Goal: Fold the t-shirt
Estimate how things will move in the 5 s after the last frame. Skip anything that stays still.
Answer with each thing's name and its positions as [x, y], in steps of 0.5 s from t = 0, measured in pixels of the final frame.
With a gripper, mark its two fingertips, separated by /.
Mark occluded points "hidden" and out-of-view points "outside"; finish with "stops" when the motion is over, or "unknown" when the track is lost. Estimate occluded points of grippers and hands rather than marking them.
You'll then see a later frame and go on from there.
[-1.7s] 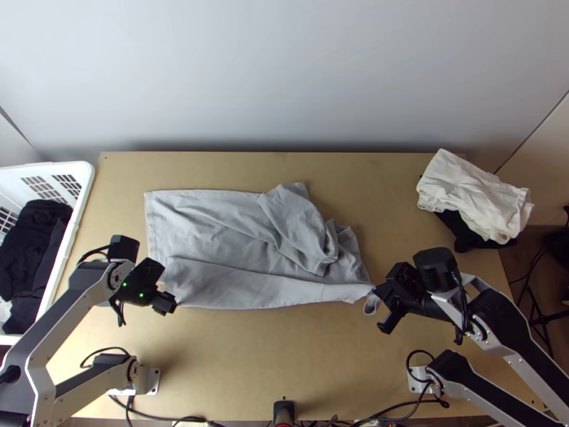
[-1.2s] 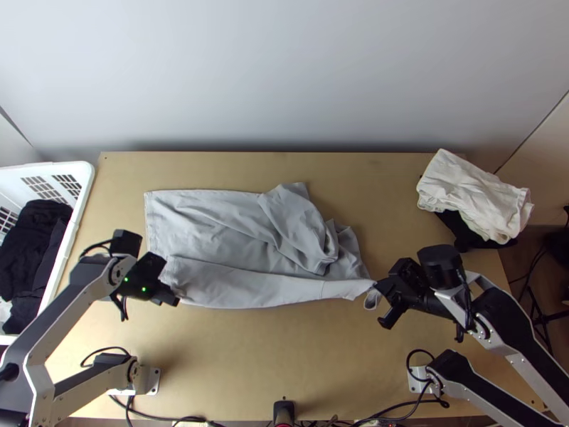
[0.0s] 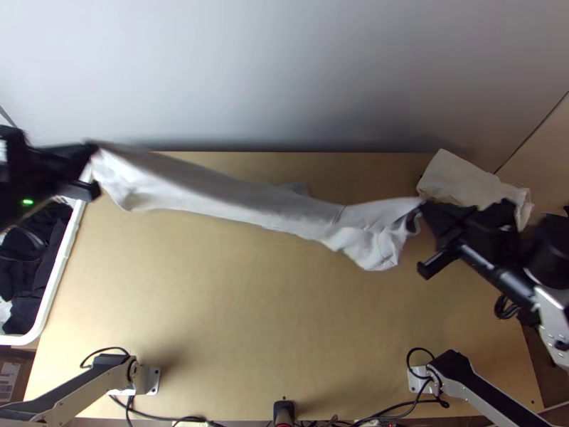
light gray t-shirt: [258, 209] [255, 228] [251, 247] [250, 262] [253, 261] [249, 249] [242, 236] [243, 237] [245, 242] stops
robot's left gripper: [90, 141]/[90, 141] outside outside [19, 166]/[20, 166] [104, 182]/[104, 182] [111, 165]/[111, 165] [114, 148]/[114, 148] [137, 154]/[137, 154] [151, 162]/[151, 162] [152, 155]/[152, 155] [151, 167]/[151, 167]
robot's right gripper: [418, 197]/[419, 197] [488, 163]/[489, 163] outside [482, 197]/[483, 196] [397, 166]/[398, 166] [366, 148]/[367, 147] [355, 129]/[355, 129] [339, 135]/[340, 134] [330, 148]/[331, 148] [335, 152]/[336, 152] [336, 159]/[337, 159]

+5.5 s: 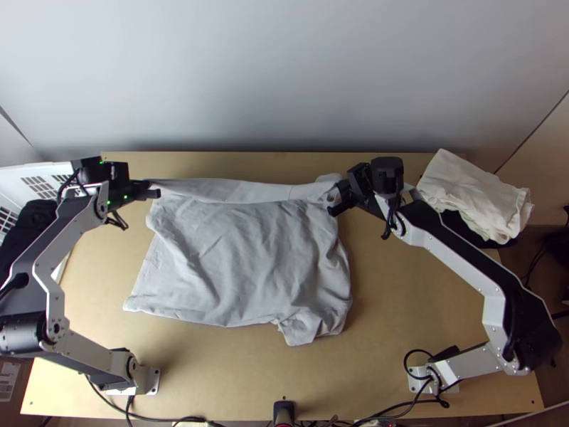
robot's left gripper: [148, 183]/[148, 183] [145, 202]/[145, 202] [147, 217]/[147, 217] [149, 225]/[149, 225] [146, 224]/[146, 224] [151, 234]/[152, 234] [131, 252]/[158, 255] [120, 290]/[148, 293] [128, 305]/[146, 308] [136, 307]/[136, 307] [129, 304]/[129, 304]
robot's right gripper: [337, 183]/[337, 182] [336, 210]/[336, 209] [338, 223]/[338, 222] [340, 232]/[340, 232] [342, 230]/[343, 230] [343, 238]/[345, 236] [334, 244]/[358, 226] [331, 257]/[356, 235] [331, 280]/[354, 254] [329, 321]/[344, 289] [332, 350]/[339, 316]

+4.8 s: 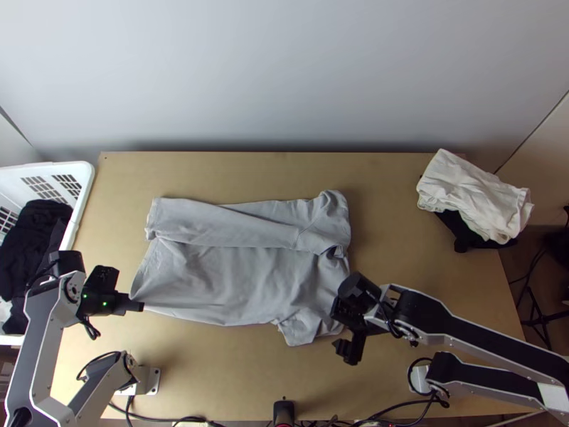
light gray t-shirt: [246, 263] [246, 263] [246, 263] [246, 262] [246, 260] [246, 254] [246, 243] [244, 234] [244, 231] [246, 225] [247, 226]
robot's left gripper: [131, 305]/[131, 305] [127, 304]/[127, 304] [127, 303]/[127, 303] [127, 301]/[127, 301] [129, 305]/[129, 305] [128, 293]/[128, 293] [125, 256]/[125, 256] [130, 228]/[130, 228] [143, 209]/[143, 209] [150, 201]/[150, 201] [150, 199]/[159, 200]
robot's right gripper: [331, 345]/[341, 312] [332, 342]/[339, 312] [337, 316]/[337, 315] [339, 300]/[339, 300] [351, 293]/[351, 293] [349, 272]/[349, 272] [348, 234]/[349, 234] [344, 209]/[344, 209] [346, 195]/[346, 195] [345, 189]/[345, 189] [341, 193]/[350, 188]

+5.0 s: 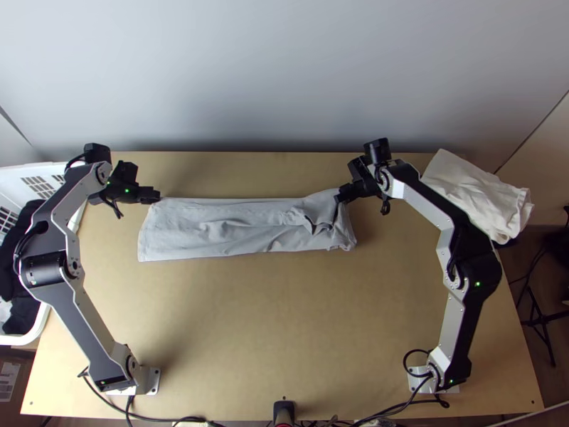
light gray t-shirt: [247, 226] [247, 226] [247, 226] [247, 226] [247, 224] [248, 219] [255, 214] [273, 212] [292, 214] [301, 218] [303, 219]
robot's left gripper: [150, 199]/[159, 200] [138, 212]/[161, 212] [139, 224]/[162, 224] [148, 228]/[167, 228] [165, 223]/[166, 223] [169, 199]/[170, 199] [189, 186]/[190, 186] [234, 175]/[235, 175] [287, 179]/[288, 180] [319, 194]/[320, 195] [322, 199]/[339, 203]
robot's right gripper: [341, 193]/[350, 188] [325, 189]/[348, 178] [295, 217]/[317, 200] [288, 234]/[308, 216] [289, 242]/[308, 225] [291, 247]/[309, 231] [295, 234]/[315, 217] [328, 218]/[353, 201] [359, 210]/[387, 196] [367, 212]/[396, 200] [368, 216]/[396, 204]

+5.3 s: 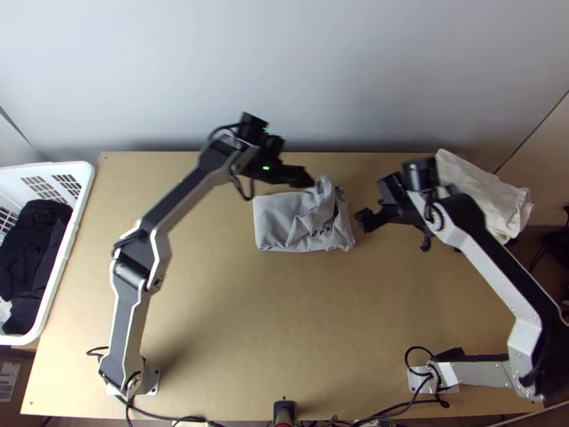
robot's left gripper: [294, 181]/[314, 184] [244, 197]/[265, 202] [253, 208]/[275, 217] [262, 213]/[283, 224] [260, 219]/[281, 230] [258, 218]/[279, 230] [259, 217]/[280, 229] [253, 212]/[275, 226] [235, 214]/[258, 228] [229, 217]/[252, 230] [226, 217]/[249, 230]
robot's right gripper: [351, 216]/[378, 202] [291, 215]/[312, 197] [306, 230]/[328, 214] [337, 242]/[361, 228] [313, 209]/[337, 194] [304, 220]/[326, 207] [333, 218]/[358, 206] [315, 233]/[337, 210] [300, 251]/[313, 221] [297, 256]/[307, 227] [299, 246]/[308, 223]

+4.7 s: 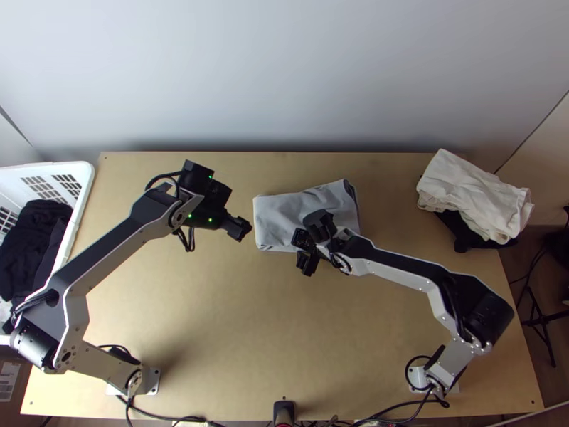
light gray t-shirt: [307, 220] [307, 219] [313, 210] [359, 188] [439, 177] [517, 175] [504, 180] [491, 185] [482, 189] stops
robot's left gripper: [228, 217]/[251, 230] [226, 216]/[249, 230] [215, 218]/[239, 231] [182, 224]/[209, 233] [157, 239]/[185, 244] [147, 254]/[176, 257] [128, 258]/[158, 262] [123, 259]/[153, 262] [126, 257]/[157, 260] stops
robot's right gripper: [298, 252]/[308, 223] [303, 239]/[306, 231] [312, 219]/[313, 217] [354, 180]/[356, 178] [465, 147]/[468, 146] [551, 156]/[555, 156] [519, 162]/[522, 163] [481, 170]/[483, 171] [471, 197]/[497, 205] [473, 174]/[506, 181] [452, 184]/[480, 190]

